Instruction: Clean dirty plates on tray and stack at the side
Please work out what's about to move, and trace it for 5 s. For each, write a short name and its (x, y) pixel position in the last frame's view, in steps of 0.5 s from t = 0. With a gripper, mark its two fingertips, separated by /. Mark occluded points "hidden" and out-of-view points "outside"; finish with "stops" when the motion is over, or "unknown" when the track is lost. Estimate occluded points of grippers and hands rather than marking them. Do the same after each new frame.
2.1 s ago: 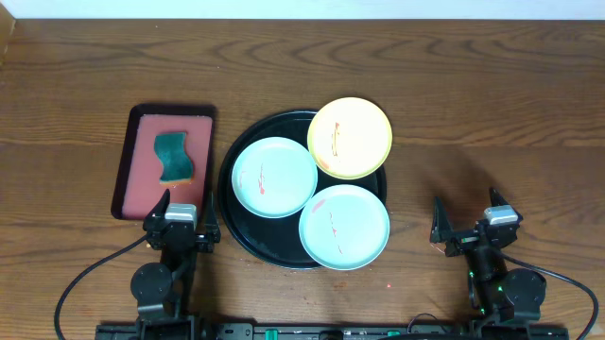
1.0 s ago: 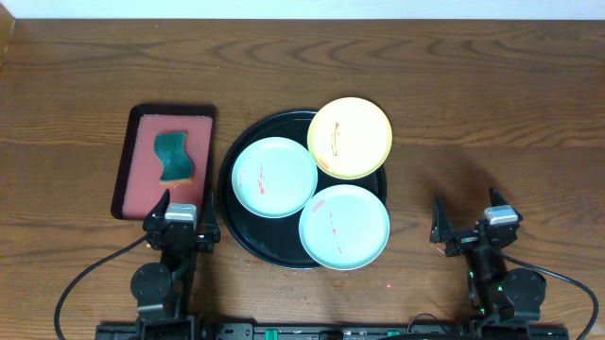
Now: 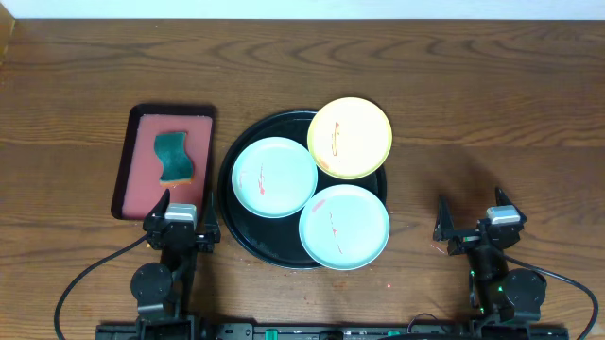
robot's left gripper: (176, 190)/(214, 195) (176, 190)/(214, 195) (181, 191)/(218, 196) (173, 160)/(212, 165) (167, 140)/(207, 144) (185, 140)/(221, 141) (174, 142)/(212, 138) (124, 153)/(165, 141) (113, 158)/(152, 144) (112, 156)/(151, 142) (113, 147)/(149, 134)
robot's right gripper: (442, 195)/(494, 188) (441, 196)/(493, 189) (440, 196)/(491, 188) (446, 171)/(501, 162) (438, 126)/(488, 118) (428, 115)/(473, 110) (380, 124)/(418, 115) (333, 124)/(350, 124) (307, 171)/(323, 171) (310, 179)/(323, 179) (313, 176)/(313, 176)

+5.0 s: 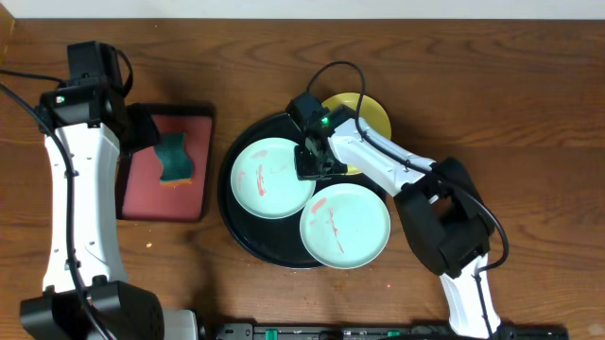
green and yellow sponge: (174, 158) (174, 158) (174, 157) (173, 157) (182, 155) (214, 152) (256, 173) (266, 184) (257, 183) (262, 173) (279, 182)
robot's left gripper: (112, 147)/(149, 134) (143, 148)/(173, 142) (167, 160)/(191, 155) (177, 153)/(180, 152) (179, 153)/(182, 152) (226, 155)/(229, 154) (258, 172)/(260, 171) (282, 187)/(284, 187) (250, 187)/(252, 187) (273, 169)/(275, 169) (292, 183)/(294, 183)

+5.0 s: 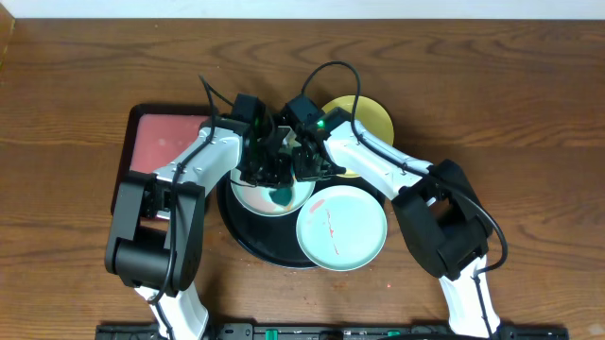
green and yellow sponge: (280, 183) (259, 166) (266, 180) (273, 177) (252, 181) (276, 178) (263, 181) (262, 178) (236, 158) (193, 133) (190, 134)
light green plate: (272, 177) (271, 176) (272, 181) (271, 181) (272, 181) (272, 182) (271, 182) (272, 182) (274, 177) (279, 170) (281, 142)
light green plate: (341, 228) (341, 228) (349, 222) stops
yellow plate: (353, 137) (353, 137) (345, 131) stops
robot's left gripper: (292, 182)/(294, 182) (254, 168)/(257, 167) (263, 192)/(265, 192) (273, 176)/(276, 176) (257, 186)/(260, 186) (280, 176)/(282, 176) (258, 185)/(261, 185) (273, 180)/(276, 180) (232, 122)/(235, 121) (190, 126)/(193, 125) (187, 127)/(190, 126)
robot's right gripper: (313, 175)/(313, 175) (312, 175)/(312, 175) (312, 174)/(312, 174) (312, 174)/(312, 174) (311, 174)/(312, 174) (311, 174)/(312, 174) (311, 175)/(311, 175) (311, 175)/(311, 175) (311, 175)/(311, 175) (315, 152)/(315, 152) (317, 131)/(317, 131)

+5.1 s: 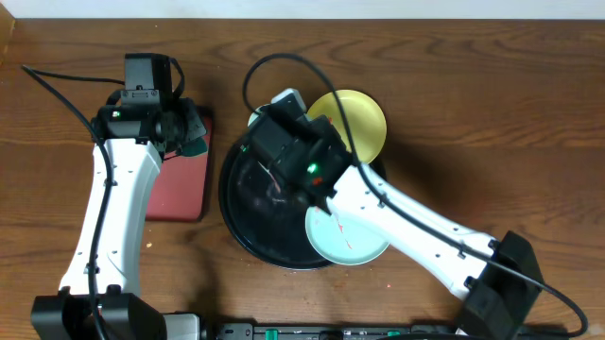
light green plate: (282, 137) (301, 109) (306, 96) (333, 98) (378, 103) (429, 112) (452, 141) (442, 169) (441, 174) stops
robot's right gripper: (317, 127)/(317, 127) (328, 106)/(328, 106) (345, 89)/(345, 89) (338, 110)/(338, 110) (365, 102)/(365, 102) (492, 116)/(492, 116) (492, 160)/(492, 160) (487, 177)/(487, 177) (476, 186)/(487, 191) (411, 179)/(430, 182) (387, 205)/(407, 206)

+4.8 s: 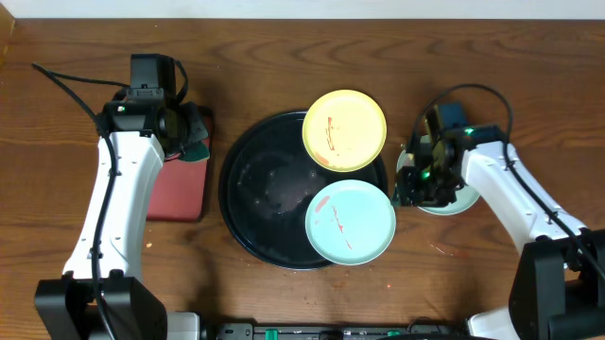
green and yellow sponge: (192, 139) (192, 139) (192, 139) (192, 139) (197, 140) (202, 140) (208, 141) (210, 143) (226, 159) (268, 198) (275, 213)
light green plate: (351, 222) (351, 222) (351, 222) (339, 213) (324, 212) (309, 211) (295, 210) (294, 211) (292, 216) stops
robot's left gripper: (190, 133)/(193, 132) (190, 133)/(193, 132) (190, 133)/(193, 132) (190, 133)/(193, 132) (200, 134)/(203, 133) (202, 135)/(205, 134) (207, 135)/(210, 134) (207, 136)/(210, 135) (230, 158)/(233, 157) (275, 202)/(277, 202) (277, 214)/(279, 214)
robot's right gripper: (393, 202)/(412, 203) (381, 210)/(401, 210) (388, 208)/(391, 208) (377, 205)/(377, 205) (338, 201)/(338, 201) (329, 199)/(341, 198) (323, 195)/(336, 193) (328, 208)/(337, 206) (332, 207)/(332, 207) stops

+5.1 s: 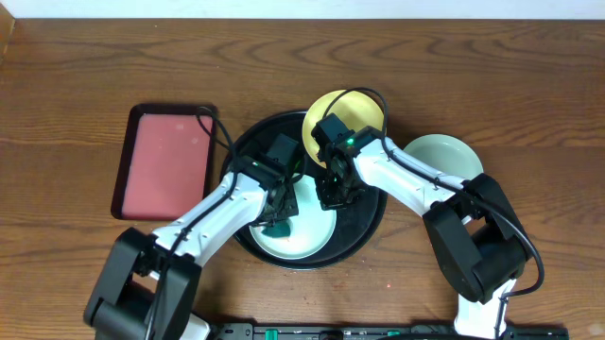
green and yellow sponge: (276, 216) (281, 223) (290, 223) (274, 205) (287, 203) (269, 203) (270, 212) (263, 203) (253, 188) (240, 156) (231, 153)
robot's left gripper: (278, 216)/(281, 215) (292, 224)/(294, 224) (297, 221)/(299, 221) (267, 206)/(270, 206) (299, 199)/(302, 199) (260, 210)/(263, 209) (278, 212)/(281, 212) (258, 202)/(260, 201) (253, 202)/(256, 202) (230, 141)/(233, 141) (226, 145)/(229, 144)

